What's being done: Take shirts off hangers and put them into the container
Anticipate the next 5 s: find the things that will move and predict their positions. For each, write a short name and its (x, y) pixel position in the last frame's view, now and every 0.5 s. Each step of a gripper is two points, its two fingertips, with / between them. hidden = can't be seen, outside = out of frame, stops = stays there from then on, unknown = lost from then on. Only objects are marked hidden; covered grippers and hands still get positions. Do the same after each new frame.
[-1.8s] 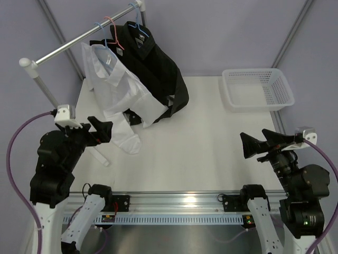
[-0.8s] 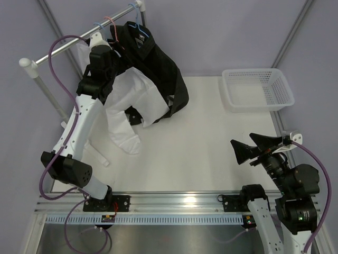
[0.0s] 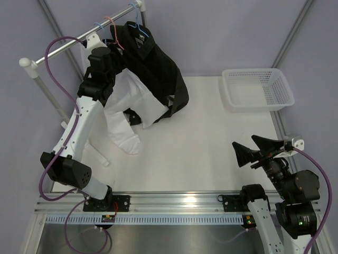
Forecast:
white shirt: (123, 96) (120, 96) (112, 93) (110, 108) (116, 107) (122, 106) (143, 126) (152, 141) (152, 147) stops
light blue wire hanger: (106, 56) (105, 53) (95, 46) (98, 75) (104, 78) (110, 80) (150, 100) (176, 117) (180, 124) stops
robot's left gripper: (111, 63)/(122, 57) (115, 60)/(117, 59) (106, 56)/(106, 56) (108, 84)/(108, 84) (115, 115)/(115, 115) (113, 100)/(113, 100) (142, 112)/(142, 112) (174, 129)/(174, 129) (173, 134)/(173, 134) stops
robot's right gripper: (234, 141)/(253, 135) (235, 142)/(254, 135) (235, 143)/(253, 136) (235, 143)/(254, 136) (234, 139)/(253, 132) (234, 136)/(253, 130) (228, 125)/(246, 121) (213, 115)/(229, 108) (182, 124)/(195, 114) (176, 116)/(183, 111) (179, 113)/(179, 113)

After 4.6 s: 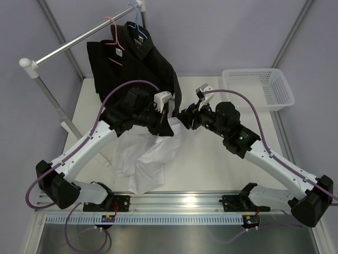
white shirt: (151, 148) (153, 146) (158, 142) (159, 142) (163, 140) (168, 139) (175, 140) (177, 140) (179, 141) (180, 145) (181, 149)
light blue wire hanger: (180, 124) (184, 124) (193, 124) (195, 123) (198, 122) (202, 121) (206, 120) (207, 115) (207, 114) (207, 120) (206, 127)
robot's left gripper: (173, 134)/(174, 134) (170, 129)/(174, 133) (160, 121)/(169, 129) (172, 123)/(179, 128) (176, 124)/(177, 124) (161, 119)/(162, 120) (157, 134)/(158, 134) (156, 132)/(156, 132) (157, 130)/(158, 131) (159, 141)/(170, 148) (149, 125)/(164, 140)
robot's right gripper: (177, 115)/(182, 111) (184, 112)/(184, 112) (197, 107)/(197, 107) (198, 107)/(198, 107) (199, 108)/(199, 108) (208, 105)/(208, 105) (217, 108)/(217, 108) (221, 103)/(221, 103) (224, 96)/(224, 96) (225, 98)/(225, 98) (213, 109)/(213, 109)

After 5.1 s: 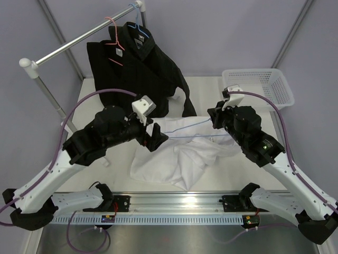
light blue wire hanger: (204, 129) (197, 134) (194, 134) (184, 133) (157, 125) (124, 112) (98, 94) (87, 69) (89, 71) (90, 75) (91, 76)
robot's left gripper: (155, 122)/(169, 137) (174, 133)/(180, 141) (178, 138)/(180, 141) (174, 141)/(174, 141) (153, 146)/(153, 146) (120, 142)/(120, 142) (102, 103)/(102, 103) (93, 82)/(93, 82) (90, 84)/(91, 84) (97, 91)/(97, 91) (97, 92)/(97, 92)
robot's right gripper: (210, 109)/(210, 109) (200, 114)/(200, 114) (197, 114)/(197, 114) (193, 118)/(207, 109) (206, 130)/(222, 118) (209, 133)/(227, 124) (211, 135)/(228, 126) (212, 138)/(228, 128) (211, 138)/(227, 129) stops

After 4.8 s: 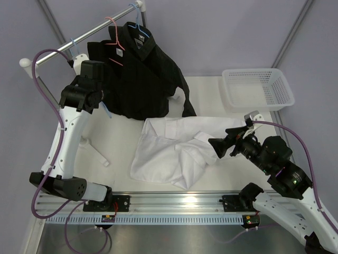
white shirt: (181, 149) (181, 149) (181, 149) (181, 149) (180, 146) (191, 133) (228, 103) (265, 73) (269, 66) (257, 84) (253, 88)
robot's left gripper: (97, 92)/(97, 92) (98, 91)/(98, 91) (89, 97)/(108, 86) (70, 103)/(94, 95) (112, 108)/(130, 114) (121, 112)/(137, 120) (119, 111)/(136, 120) (119, 111)/(136, 119) (121, 111)/(138, 119) (121, 112)/(138, 119) (117, 111)/(135, 119)
robot's right gripper: (209, 138)/(225, 129) (211, 133)/(227, 124) (209, 132)/(226, 123) (194, 136)/(211, 132) (189, 146)/(205, 146) (192, 140)/(193, 140) (237, 104)/(237, 104) (297, 19)/(297, 19) (294, 6)/(294, 6) (255, 70)/(263, 77) (273, 49)/(288, 61)

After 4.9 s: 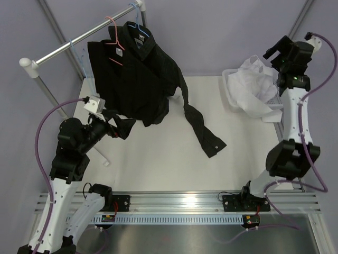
white shirt: (253, 88) (252, 87) (252, 87) (252, 87) (252, 87) (252, 87) (252, 87) (251, 86) (252, 83) stops
robot's right gripper: (268, 52)/(283, 64) (258, 96)/(273, 107) (251, 109)/(263, 123) (257, 100)/(267, 114) (256, 100)/(265, 113) (258, 102)/(265, 113) (263, 106)/(270, 119) (263, 110)/(264, 112) (274, 86)/(274, 86) (273, 51)/(273, 51) (258, 90)/(258, 90)

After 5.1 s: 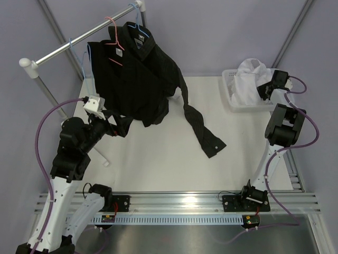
robot's right gripper: (258, 92)/(258, 92) (261, 86)/(265, 94) (249, 51)/(260, 56) (245, 61)/(254, 65) (245, 60)/(253, 63) (249, 62)/(249, 62) (258, 56)/(258, 56) (268, 86)/(268, 86) (260, 96)/(260, 96) (265, 75)/(275, 85) (256, 85)/(273, 94)

